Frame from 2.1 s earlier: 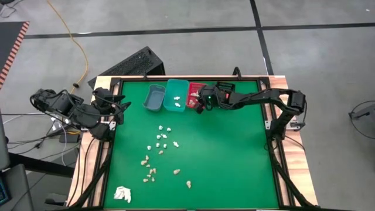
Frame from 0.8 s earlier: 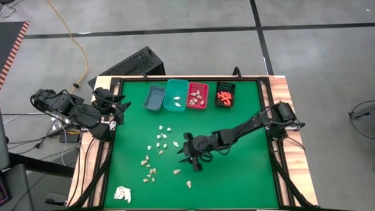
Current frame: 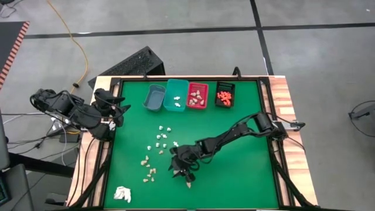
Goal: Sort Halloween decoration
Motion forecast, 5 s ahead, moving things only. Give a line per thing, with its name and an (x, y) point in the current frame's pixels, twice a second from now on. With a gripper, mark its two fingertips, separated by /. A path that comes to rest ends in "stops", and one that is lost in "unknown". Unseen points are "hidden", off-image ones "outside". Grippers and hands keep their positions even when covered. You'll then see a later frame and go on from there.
beige shell-shaped decoration: (176, 172) (176, 172) (175, 172) (176, 159) (176, 144) hidden hidden (198, 92) (198, 92) (200, 94) (201, 94)
robot's left gripper: (126, 99)/(131, 106) (126, 99)/(131, 105) (126, 98)/(131, 104) (125, 97)/(131, 104) (125, 96)/(130, 103) (123, 93)/(129, 99) (123, 92)/(129, 97) (122, 91)/(128, 96) (122, 90)/(128, 95) (123, 91)/(129, 97) (125, 96)/(130, 102)
robot's right gripper: (172, 178)/(169, 171) (177, 178)/(175, 172) (177, 175)/(176, 173) (179, 167)/(178, 165) (179, 145)/(179, 142) (183, 100)/(183, 98) (191, 96)/(191, 94) (195, 91)/(196, 89) (193, 97)/(195, 92) (189, 138)/(188, 132) (192, 161)/(195, 155)

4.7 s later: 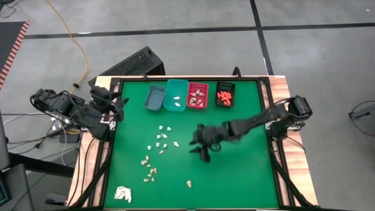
beige shell-shaped decoration: (189, 184) (189, 184) (189, 184) (184, 188) (180, 191) stops
robot's left gripper: (124, 93)/(130, 99) (125, 97)/(131, 104) (125, 97)/(131, 103) (126, 97)/(132, 103) (129, 100)/(135, 106) stops
robot's right gripper: (189, 152)/(189, 145) (192, 172)/(195, 166) (188, 189)/(190, 181) (186, 191)/(188, 184) (185, 190)/(187, 184) (186, 193)/(183, 186) (185, 196)/(179, 192) (181, 196)/(175, 192) (177, 200)/(171, 197) (183, 198)/(176, 195) (183, 196)/(177, 193)

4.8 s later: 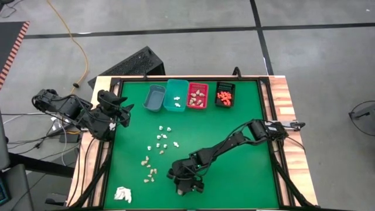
beige shell-shaped decoration: (180, 191) (180, 191) (178, 189) (170, 170) (167, 140) (179, 122) (191, 103) (198, 92) hidden hidden hidden
robot's left gripper: (129, 98)/(134, 105) (128, 98)/(134, 104) (128, 97)/(134, 103) (129, 98)/(134, 104) (130, 100)/(135, 107) (125, 97)/(129, 104) (138, 103)/(141, 111) (143, 101)/(146, 107) stops
robot's right gripper: (182, 196)/(176, 193) (183, 194)/(178, 192) (181, 192)/(178, 190) (171, 179)/(169, 176) (165, 125)/(165, 122) (186, 98)/(187, 96) (198, 95)/(198, 93) (197, 95)/(198, 89) (185, 102)/(185, 98) (169, 121)/(168, 115) (167, 133)/(166, 127)

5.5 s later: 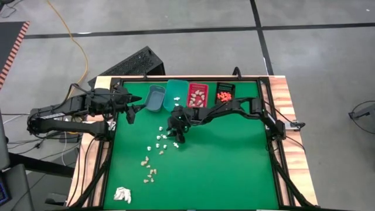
robot's right gripper: (168, 136)/(167, 130) (169, 134)/(169, 131) (166, 126)/(166, 126) (166, 131)/(165, 128) (171, 138)/(168, 131) (172, 142)/(172, 135) (174, 144)/(176, 138) (174, 144)/(176, 138) (174, 143)/(177, 138) (173, 146)/(176, 141) (178, 144)/(180, 142)

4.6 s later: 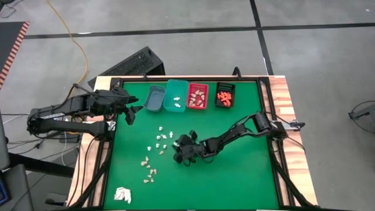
small white ghost decoration: (171, 134) (171, 134) (171, 134) (171, 134) (171, 134) (171, 134) (171, 134) (172, 134) hidden (175, 129) (169, 105)
small white ghost decoration: (176, 144) (177, 143) (173, 137) hidden hidden hidden (180, 101) (180, 101) (180, 101) (180, 101) hidden
robot's left gripper: (139, 100)/(143, 106) (139, 100)/(143, 106) (138, 100)/(142, 106) (139, 99)/(143, 105) (139, 99)/(143, 105) (138, 98)/(142, 103) (138, 98)/(142, 104) (140, 105)/(145, 110) (143, 106)/(147, 110) stops
robot's right gripper: (174, 146)/(178, 141) (178, 144)/(179, 142) (172, 138)/(173, 137) (169, 105)/(170, 104) (173, 94)/(175, 92) (169, 105)/(171, 101) (168, 138)/(168, 133) (170, 135)/(171, 130) (177, 136)/(179, 131) (176, 132)/(178, 128) (169, 110)/(172, 106)

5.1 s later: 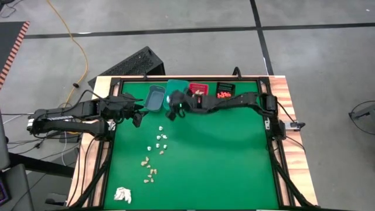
robot's left gripper: (144, 107)/(148, 112) (144, 107)/(148, 111) (143, 106)/(148, 111) (144, 106)/(148, 111) (127, 98)/(130, 102) (129, 104)/(132, 107) stops
robot's right gripper: (169, 103)/(172, 99) (175, 92)/(178, 88) (171, 100)/(175, 94) (160, 122)/(160, 113) (155, 129)/(155, 121) (155, 132)/(156, 124) (158, 133)/(160, 126) (157, 128)/(160, 121) (160, 133)/(162, 126) (166, 128)/(169, 121) (162, 128)/(165, 122)

